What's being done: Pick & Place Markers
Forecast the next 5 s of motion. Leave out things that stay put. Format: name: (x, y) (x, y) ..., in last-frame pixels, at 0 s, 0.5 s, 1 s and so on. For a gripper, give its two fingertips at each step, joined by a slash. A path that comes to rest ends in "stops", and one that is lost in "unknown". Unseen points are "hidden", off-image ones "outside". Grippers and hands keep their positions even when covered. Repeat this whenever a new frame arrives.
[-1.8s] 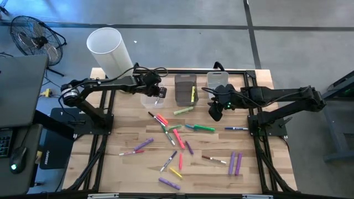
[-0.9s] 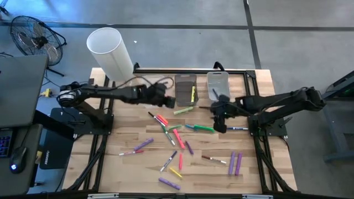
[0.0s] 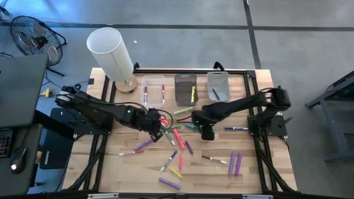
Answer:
green marker: (204, 128) (204, 128) (194, 104) (190, 101) (185, 98) (180, 95) stops
robot's left gripper: (156, 125)/(157, 127) (146, 126)/(147, 128) (146, 123)/(147, 125) (147, 123)/(148, 125) (147, 125)/(147, 127) (147, 123)/(148, 125) (147, 124)/(148, 126) (153, 127)/(154, 130) (141, 143)/(142, 146) (129, 155)/(130, 157) (127, 149)/(129, 156)
robot's right gripper: (203, 130)/(203, 125) (203, 130)/(204, 128) (191, 107)/(192, 106) (181, 85)/(182, 84) (183, 88)/(188, 86) (186, 97)/(188, 94) (194, 121)/(195, 118) (204, 133)/(204, 133) (216, 134)/(216, 134) stops

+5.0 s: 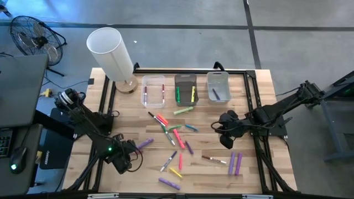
white pen with pink cap: (132, 153) (132, 154) (133, 163) (155, 150) (151, 104) (149, 95) stops
robot's left gripper: (127, 149)/(129, 156) (127, 152)/(128, 157) (130, 165)/(130, 166) (155, 151)/(156, 152) (161, 106)/(161, 106) (155, 92)/(156, 93) (154, 92)/(158, 94) (168, 116)/(172, 118) (163, 144)/(166, 148) (156, 153)/(156, 153) (146, 136)/(146, 136)
robot's right gripper: (215, 132)/(215, 132) (215, 131)/(215, 131) (215, 131)/(215, 131) (215, 134)/(215, 134) (214, 131)/(214, 131) (213, 121)/(213, 121) (212, 121)/(212, 121) (213, 129)/(213, 128) (213, 128)/(213, 128) (204, 128)/(204, 128) (191, 127)/(191, 127)

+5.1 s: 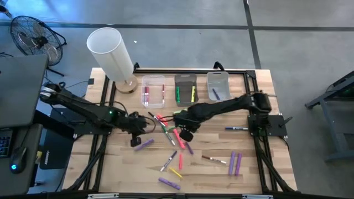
robot's left gripper: (146, 133)/(146, 133) (144, 131)/(144, 131) (144, 131)/(144, 131) (144, 130)/(144, 130) (147, 128)/(147, 128) (149, 121)/(149, 121) (149, 120)/(151, 125) (149, 125)/(151, 130) (148, 138)/(150, 143) stops
robot's right gripper: (192, 128)/(192, 127) (191, 130)/(193, 127) (192, 130)/(192, 130) (197, 108)/(198, 107) (215, 83)/(216, 83) (220, 90)/(221, 89) (219, 89)/(222, 87) (219, 88)/(220, 88) (214, 99)/(214, 99) (212, 112)/(212, 112) (212, 124)/(212, 124)

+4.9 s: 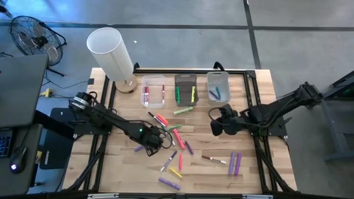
lavender marker: (144, 145) (144, 145) (155, 145) (178, 134) (194, 121) (187, 101) (184, 92) stops
robot's left gripper: (149, 138)/(151, 143) (148, 141)/(150, 145) (159, 140)/(160, 141) (186, 123)/(188, 124) (201, 112)/(203, 114) (190, 93)/(191, 95) (187, 85)/(189, 86) (187, 82)/(191, 86) (188, 99)/(189, 100) (174, 138)/(174, 138) (155, 135)/(155, 135)
robot's right gripper: (212, 122)/(212, 122) (212, 127)/(212, 127) (212, 126)/(212, 126) (203, 135)/(203, 130) (198, 131)/(197, 124) (196, 123)/(197, 116) (197, 113)/(199, 108) (198, 112)/(200, 108) (203, 121)/(205, 116) (222, 125)/(223, 121) (231, 128)/(231, 123)

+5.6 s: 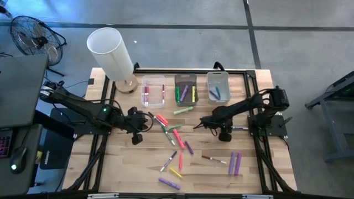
white pen with blue cap: (237, 128) hidden (202, 118) (194, 118) hidden hidden hidden hidden (157, 94) (158, 94) (160, 93)
robot's left gripper: (148, 127)/(148, 127) (157, 125)/(157, 125) (176, 117)/(177, 123) (192, 115)/(194, 123) (193, 117)/(195, 122) (193, 118)/(194, 120) (184, 112)/(184, 113) (162, 90)/(163, 90) (151, 82)/(154, 83) (163, 87)/(165, 89) (169, 114)/(169, 114)
robot's right gripper: (228, 129)/(228, 126) (220, 128)/(220, 127) (200, 109)/(200, 108) (196, 115)/(196, 115) (195, 116)/(195, 115) (195, 117)/(195, 116) (198, 122)/(199, 115) (203, 114)/(205, 108) (204, 102)/(207, 98) (207, 104)/(209, 99) (214, 114)/(215, 110)

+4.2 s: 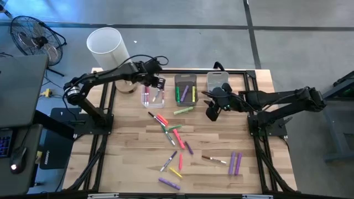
purple marker: (238, 164) (238, 164) (238, 164) (238, 164) (238, 164) (238, 164) (238, 164) (239, 164) hidden hidden (201, 86)
robot's left gripper: (152, 82)/(156, 83) (168, 98)/(169, 99) (169, 126)/(170, 126) (168, 143)/(168, 143) (160, 139)/(160, 139) (144, 133)/(144, 133) (141, 131)/(141, 131) (141, 131)/(141, 131) (142, 131)/(142, 131) (145, 131)/(145, 131) (148, 116)/(148, 116)
robot's right gripper: (204, 101)/(207, 97) (208, 109)/(210, 104) (215, 117)/(216, 115) (218, 128)/(218, 128) (220, 136)/(220, 136) (230, 151)/(230, 151) (241, 158)/(244, 158) (239, 159)/(243, 159) (240, 162)/(244, 160) (242, 152)/(244, 151) (211, 104)/(213, 104)

